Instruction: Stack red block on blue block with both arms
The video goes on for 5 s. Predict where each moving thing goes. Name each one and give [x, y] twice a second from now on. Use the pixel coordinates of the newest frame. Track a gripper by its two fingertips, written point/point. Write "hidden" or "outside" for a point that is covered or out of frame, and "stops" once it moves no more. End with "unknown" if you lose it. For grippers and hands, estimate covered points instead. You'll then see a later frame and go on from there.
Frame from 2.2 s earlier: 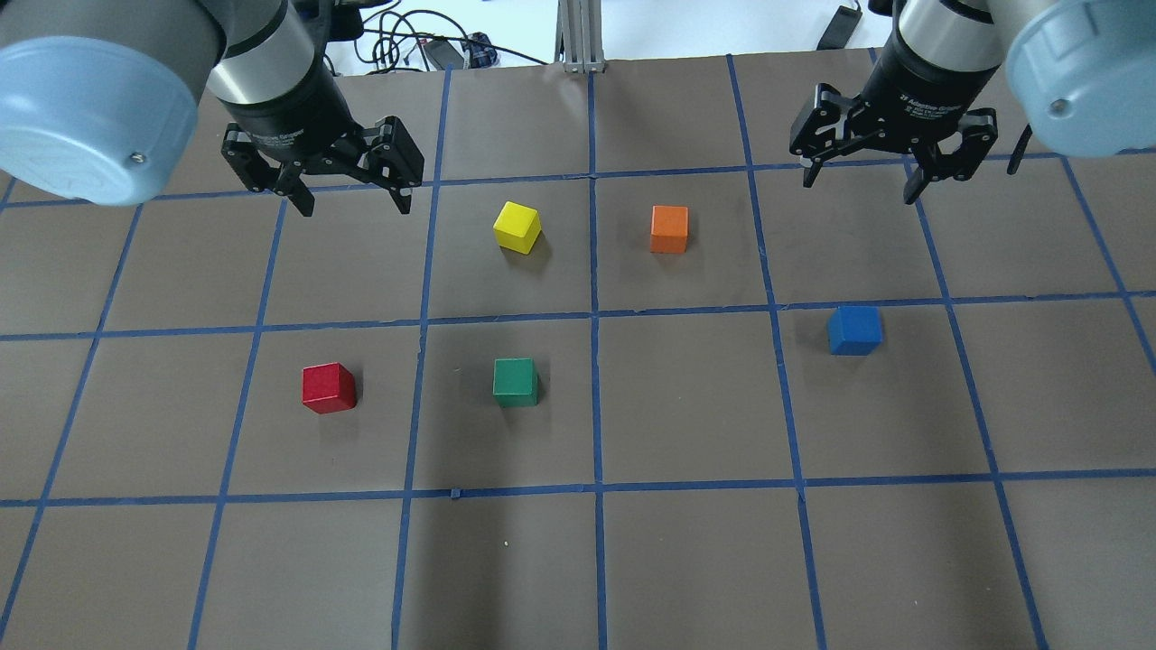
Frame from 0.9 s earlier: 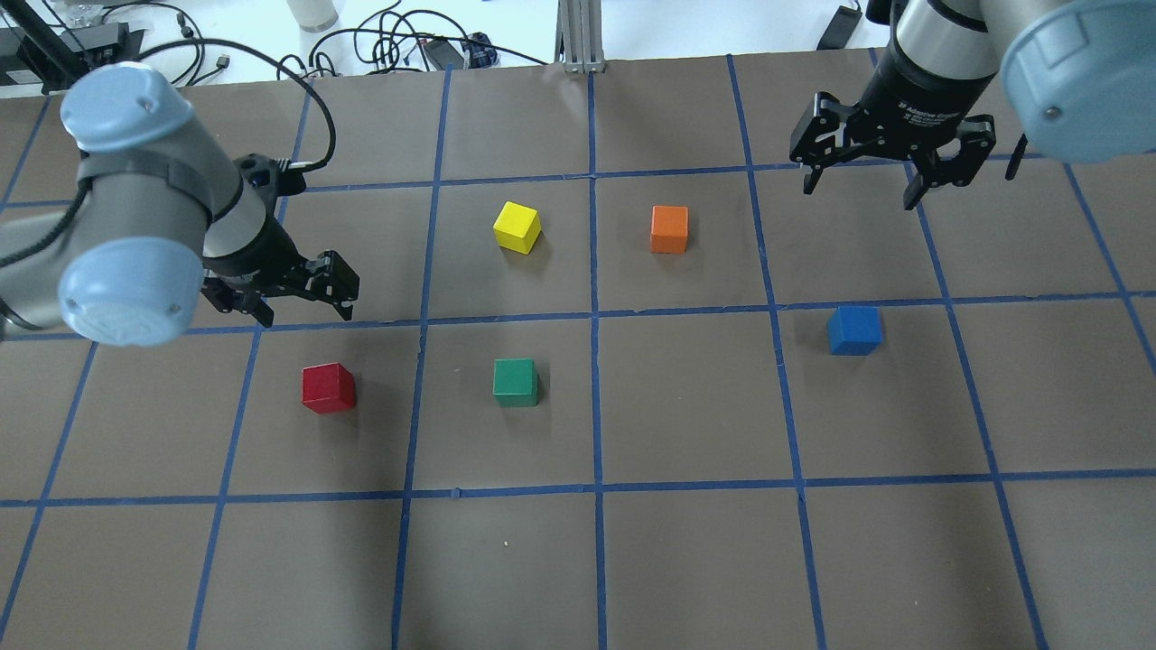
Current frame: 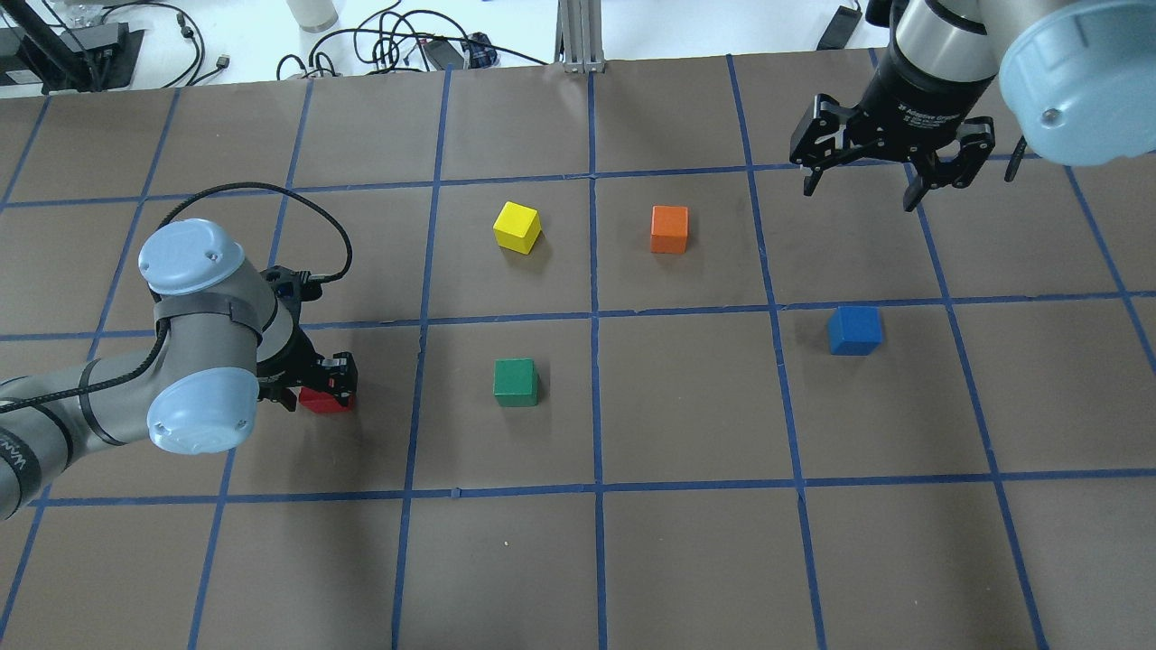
red block: [325, 390] [331, 352] [431, 298] [556, 293] [596, 316] [606, 333] stops
robot's left gripper: [288, 403]/[348, 397] [299, 365]/[338, 363] [412, 302]/[452, 299] [548, 301]/[589, 294] [572, 330]/[611, 325] [587, 345]/[629, 340] [561, 315]/[627, 308] [473, 254]/[545, 243] [340, 220]/[425, 212] [304, 260]/[392, 253] [308, 281]/[395, 275]
robot's right gripper: [812, 189]/[903, 203] [812, 189]/[903, 203] [812, 190]/[903, 204] [813, 189]/[904, 203] [813, 189]/[904, 203] [813, 189]/[904, 203] [811, 195]/[902, 209] [776, 232]/[863, 247] [645, 253]/[720, 270] [591, 280]/[659, 297] [592, 284]/[657, 300]

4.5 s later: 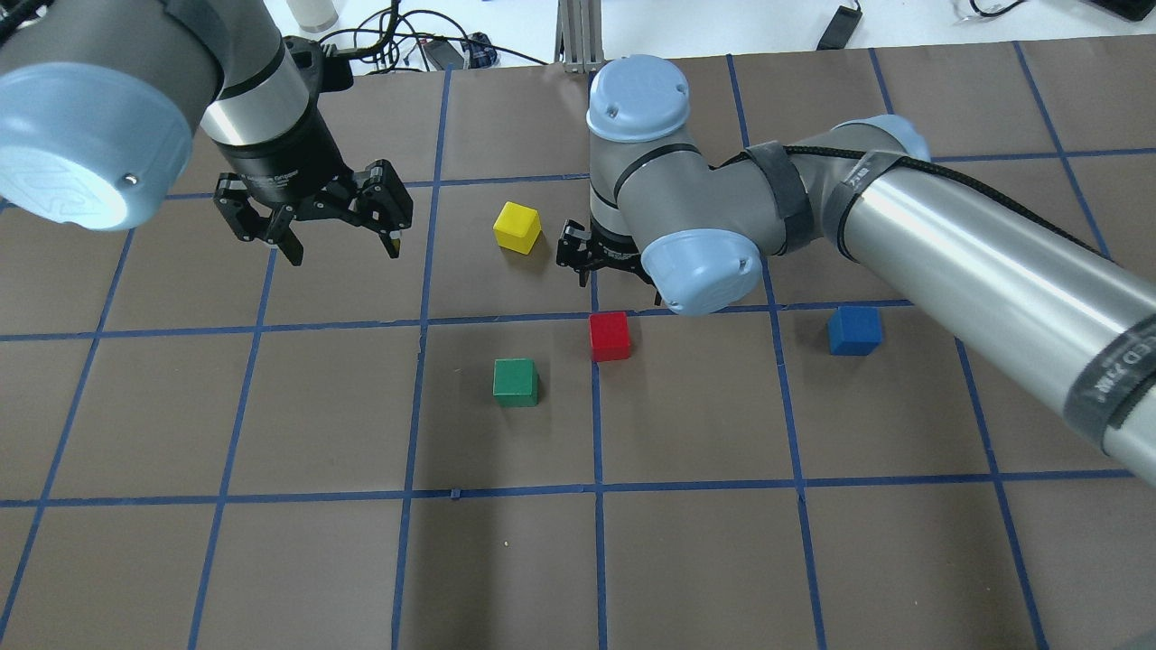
red block: [609, 336] [609, 336] [609, 336] [609, 336] [609, 336] [609, 336] [624, 328] [649, 315] [756, 331] [814, 333] [848, 321]
robot's left gripper: [303, 257]/[392, 250] [308, 281]/[395, 274] [315, 286]/[401, 281] stops
robot's right gripper: [592, 279]/[659, 296] [591, 284]/[657, 300] [592, 283]/[656, 300] [590, 294]/[652, 311] [587, 312]/[648, 326] [586, 325]/[647, 337] [596, 326]/[637, 334] [634, 305]/[671, 314] [743, 321]/[784, 328] [792, 328]/[835, 334] [830, 305]/[873, 310]

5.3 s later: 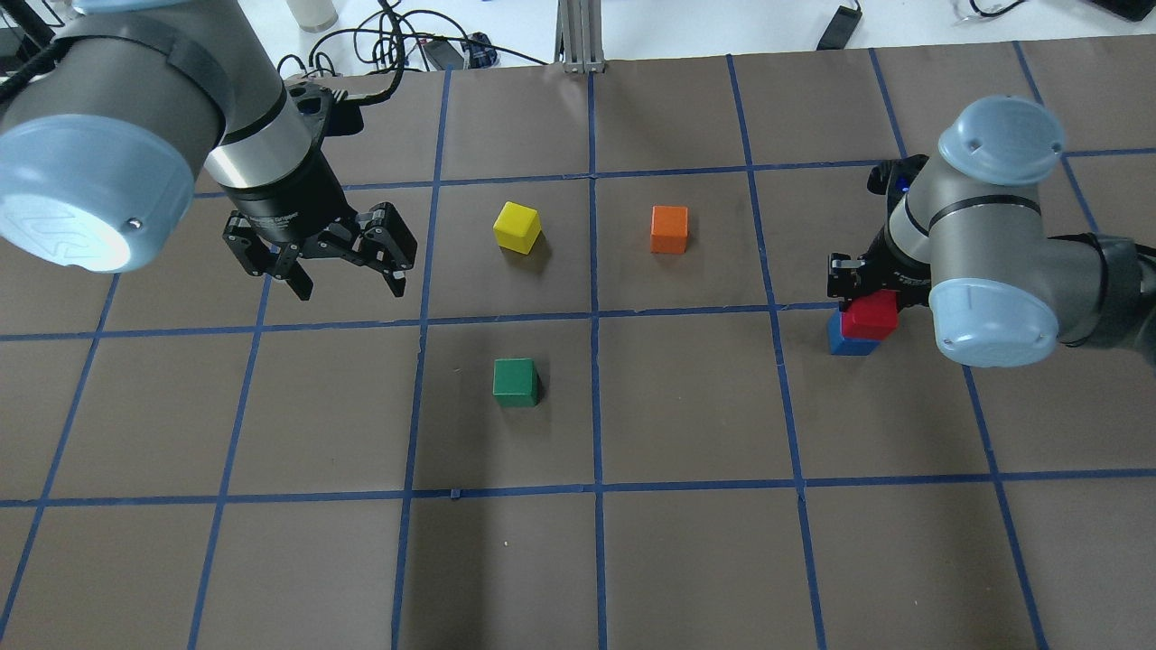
robot's right gripper: [846, 303]/[889, 307] [848, 306]/[891, 309] [848, 307]/[890, 310] [847, 309]/[889, 311] [850, 311]/[892, 313] [853, 311]/[895, 313] [853, 309]/[895, 311] [851, 309]/[893, 311] [845, 307]/[888, 310] [839, 304]/[891, 307] [842, 275]/[911, 278]

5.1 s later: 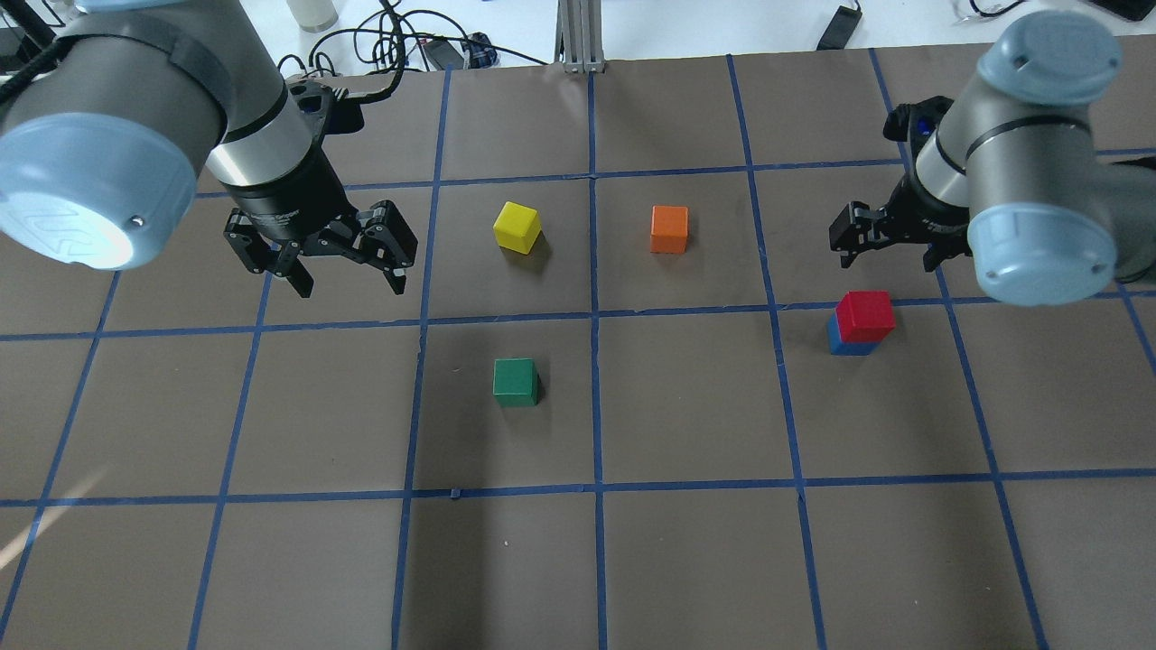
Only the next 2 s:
robot's left gripper: [313, 291]/[398, 287] [317, 289]/[401, 285] [308, 266]/[395, 262] [295, 222]/[384, 218] [269, 220]/[361, 219]
robot's right gripper: [848, 258]/[924, 262] [817, 223]/[908, 225] [808, 203]/[901, 213] [819, 162]/[908, 176] [809, 160]/[898, 175]

